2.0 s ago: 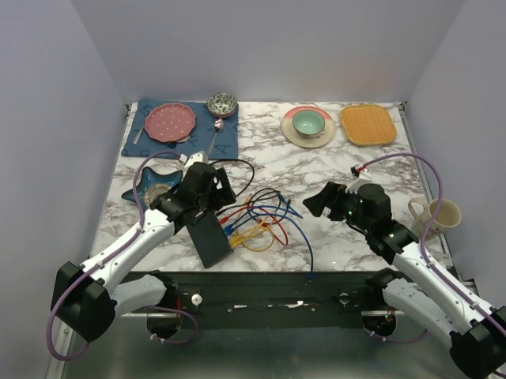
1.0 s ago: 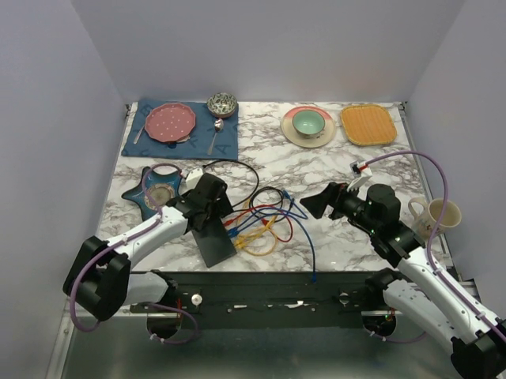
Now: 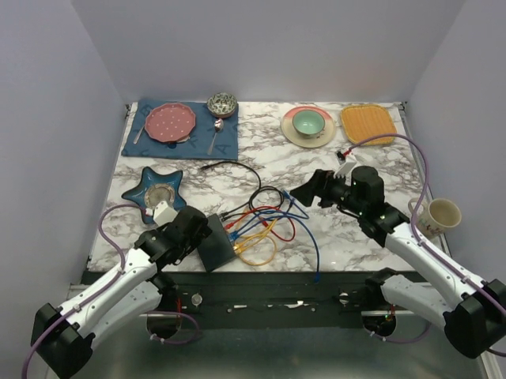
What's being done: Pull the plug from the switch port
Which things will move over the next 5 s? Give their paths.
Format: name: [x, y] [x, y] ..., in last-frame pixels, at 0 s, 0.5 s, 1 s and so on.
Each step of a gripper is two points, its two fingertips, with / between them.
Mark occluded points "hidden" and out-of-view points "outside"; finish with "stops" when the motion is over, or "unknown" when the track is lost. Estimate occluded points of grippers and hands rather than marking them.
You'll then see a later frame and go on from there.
black network switch: [213, 242] [216, 240] [229, 231] [249, 217] [255, 219] [255, 219] [255, 219] [257, 219] [272, 194] [278, 183] [272, 181]
red cable: [267, 220] [270, 220] [282, 218] [304, 216] [307, 235] [307, 234] [307, 234] [307, 235] [280, 235] [262, 222] [261, 221]
long black cable: [242, 185] [244, 184] [258, 180] [283, 175] [311, 187] [312, 190] [312, 190] [313, 193] [326, 231] [309, 247] [313, 246]
coiled black cable: [263, 201] [266, 199] [279, 195] [302, 192] [315, 207] [315, 205] [315, 205] [317, 208] [315, 235] [288, 244] [284, 246]
blue cable: [290, 230] [292, 228] [303, 227] [322, 229] [327, 241] [327, 241] [327, 241] [327, 241] [291, 261] [236, 238] [233, 237]
blue cable: [275, 215] [278, 214] [292, 210] [313, 208] [324, 225] [324, 223] [324, 223] [325, 225] [300, 253] [260, 246] [256, 249]
yellow cable: [258, 245] [261, 244] [272, 240] [289, 232] [285, 249] [285, 249] [285, 249] [285, 251] [271, 234] [258, 219] [260, 220]
yellow cable: [259, 230] [261, 228] [274, 224] [294, 218] [297, 234] [297, 232] [297, 232] [297, 235] [255, 227] [243, 206] [241, 206]
robot's left gripper: [189, 245]/[207, 229] [197, 251]/[208, 240] [211, 236]/[224, 226] [235, 212]/[250, 206] [249, 194]/[265, 189] [235, 200]/[252, 197] [243, 240]/[243, 240] [257, 253]/[257, 253] [251, 218]/[251, 218] [251, 187]/[252, 187] [247, 206]/[249, 205]
robot's right gripper: [292, 191]/[309, 190] [256, 170]/[269, 169] [248, 191]/[256, 190] [263, 205]/[272, 204] [272, 217]/[280, 216] [277, 190]/[288, 189] [276, 190]/[283, 190] [284, 203]/[290, 203] [295, 212]/[302, 212] [290, 214]/[297, 214] [285, 204]/[292, 204]

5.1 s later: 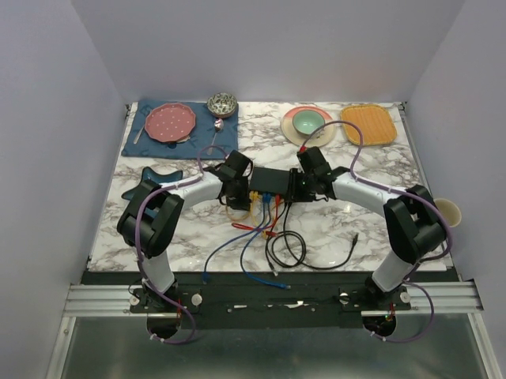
black network switch: [270, 181] [272, 178] [272, 178] [270, 179] [268, 181] [268, 181] [269, 181] [266, 183] [262, 183] stops
red cable: [262, 222] [267, 221] [268, 224] [271, 231] [274, 231] [275, 230] [274, 230] [268, 231] [260, 230] stops
long black cable: [315, 246] [324, 227] [325, 227] [326, 228] [326, 227] [326, 227] [323, 227] [317, 230] [311, 235] stops
coiled black cable: [285, 246] [297, 236] [298, 237] [300, 238] [304, 236] [304, 236] [303, 236] [301, 236] [296, 237] stops
blue cable: [235, 238] [246, 235] [247, 238] [251, 246] [252, 248] [252, 248] [250, 248] [244, 249] [235, 248] stops
blue cable: [257, 250] [263, 248] [266, 251] [274, 258] [277, 258] [277, 258] [275, 258] [270, 259] [263, 259] stops
robot's left gripper: [249, 209]/[251, 208] [235, 197]/[249, 194] [228, 197]/[239, 193] [225, 201]/[236, 197] [226, 198]/[235, 194] [220, 191]/[237, 180] [252, 173]/[268, 166] [243, 188]/[258, 181] [233, 186]/[249, 178] [231, 202]/[245, 193] [232, 204]/[246, 194]
robot's right gripper: [285, 199]/[292, 200] [296, 182]/[299, 183] [258, 209]/[258, 209] [255, 237]/[255, 237] [260, 229]/[260, 229] [282, 186]/[288, 186] [297, 195]/[307, 198] [287, 207]/[293, 210] [288, 194]/[299, 198] [289, 196]/[300, 202] [287, 191]/[291, 195]

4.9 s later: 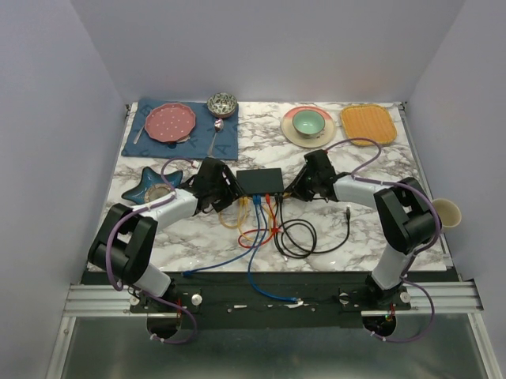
yellow cable: [260, 221] [262, 225] [264, 231] stops
robot's left gripper: [232, 204]/[246, 194] [233, 203]/[246, 193] [232, 203]/[246, 193] [235, 186]/[249, 177] [250, 187]/[261, 179] [254, 189]/[265, 182] [257, 184]/[268, 177] stops
robot's right gripper: [286, 190]/[291, 195] [298, 201]/[299, 202] [299, 217]/[310, 219] [293, 190]/[308, 193] [274, 182]/[277, 183] [275, 197]/[282, 201] [282, 198]/[290, 205] [282, 195]/[287, 199] [281, 192]/[284, 196] stops

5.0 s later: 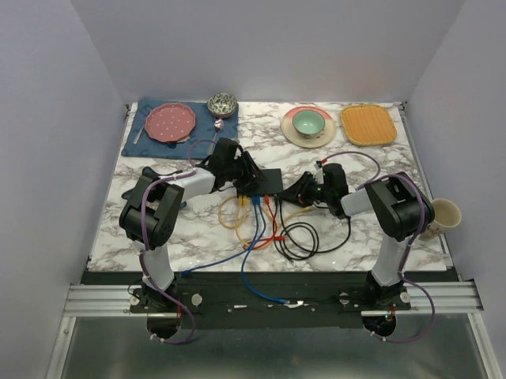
long black cable: [313, 234] [313, 234] [313, 234] [313, 234] [313, 234] [315, 237] [319, 241] [336, 240] stops
robot's left gripper: [257, 185]/[266, 179] [258, 185]/[267, 179] [257, 191]/[266, 185] [266, 194]/[275, 188] [272, 197]/[281, 192] [269, 195]/[278, 189] [268, 192]/[277, 186] [254, 182]/[263, 175] [240, 181]/[249, 173] [237, 184]/[246, 177] [237, 185]/[246, 177]
robot's right gripper: [280, 195]/[283, 198] [278, 195]/[279, 197] [279, 196]/[279, 197] [279, 197]/[280, 198] [279, 197]/[280, 198] [281, 202]/[281, 203] [285, 205]/[286, 205] [304, 194]/[315, 200] [277, 184]/[287, 188] [269, 193]/[278, 199] [267, 190]/[272, 194]

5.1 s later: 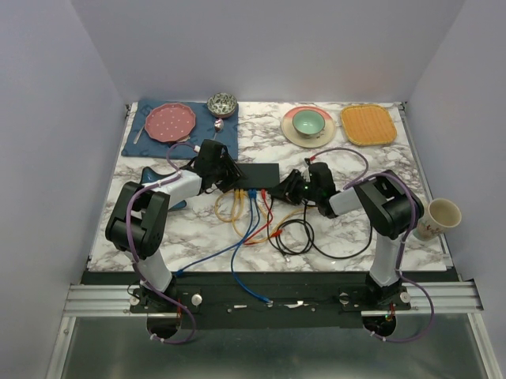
long black cable: [336, 240] [336, 240] [336, 240] [336, 241] [346, 246] [354, 250] stops
coiled black cable: [292, 235] [292, 235] [292, 235] [292, 235] [299, 240] [309, 244] [317, 245] stops
robot's left gripper: [237, 185]/[246, 177] [239, 185]/[247, 178] [239, 185]/[248, 178] [242, 185]/[251, 178] [262, 188]/[270, 182] [255, 186]/[264, 179] [245, 181]/[254, 173] [233, 174]/[242, 167] [230, 182]/[239, 174] [232, 189]/[241, 181] [233, 189]/[242, 182]
robot's right gripper: [268, 192]/[272, 195] [271, 190]/[273, 194] [271, 191]/[272, 192] [273, 194]/[273, 194] [280, 201]/[280, 201] [318, 197]/[319, 197] [310, 184]/[321, 189] [270, 189]/[277, 195] [262, 188]/[268, 194] [260, 189]/[265, 194] [262, 190]/[264, 192]

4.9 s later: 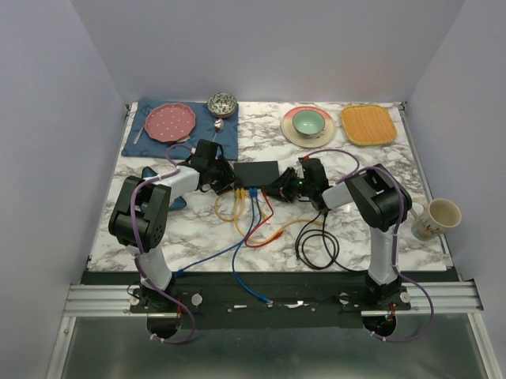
red cable: [264, 227] [264, 227] [264, 228] [265, 229] [265, 230] [265, 230] [270, 237] [285, 233] [297, 235] [300, 244] [300, 246]
robot's left gripper: [233, 189]/[242, 181] [234, 191]/[243, 184] [235, 191]/[244, 184] [254, 171]/[262, 164] [266, 184]/[274, 177] [261, 193]/[269, 186] [261, 190]/[269, 183] [254, 181]/[262, 174] [244, 178]/[253, 170] [229, 193]/[243, 178] [230, 195]/[242, 180]
robot's right gripper: [262, 190]/[264, 192] [262, 188]/[263, 191] [263, 190]/[264, 191] [265, 192]/[266, 193] [265, 193]/[266, 194] [266, 194]/[267, 195] [266, 209]/[266, 209] [304, 196]/[305, 196] [319, 202]/[333, 207] [283, 170]/[289, 172] [259, 154]/[264, 156]

